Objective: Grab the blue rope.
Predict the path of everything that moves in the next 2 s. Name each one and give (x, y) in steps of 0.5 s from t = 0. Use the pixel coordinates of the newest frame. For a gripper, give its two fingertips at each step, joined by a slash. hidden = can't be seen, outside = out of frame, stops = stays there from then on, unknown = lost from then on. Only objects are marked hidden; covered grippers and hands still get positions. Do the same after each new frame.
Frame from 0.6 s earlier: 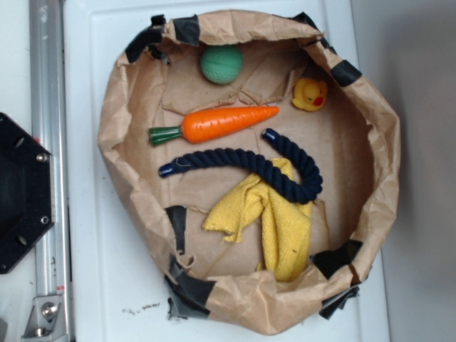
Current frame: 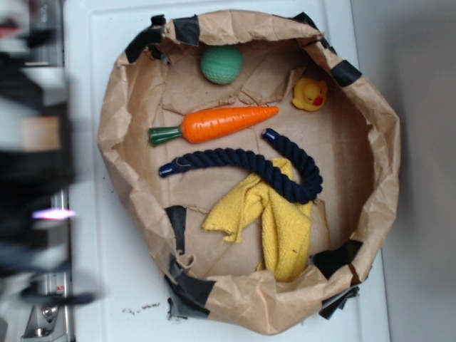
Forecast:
dark blue rope: (256, 165) (256, 165) (256, 165) (263, 162) (268, 161)
yellow cloth: (266, 217) (266, 217) (266, 217) (271, 219) (275, 222)
black robot gripper: outside (207, 182)/(229, 109) (239, 192)/(262, 128) (257, 180)/(271, 142) (263, 170)/(270, 151)

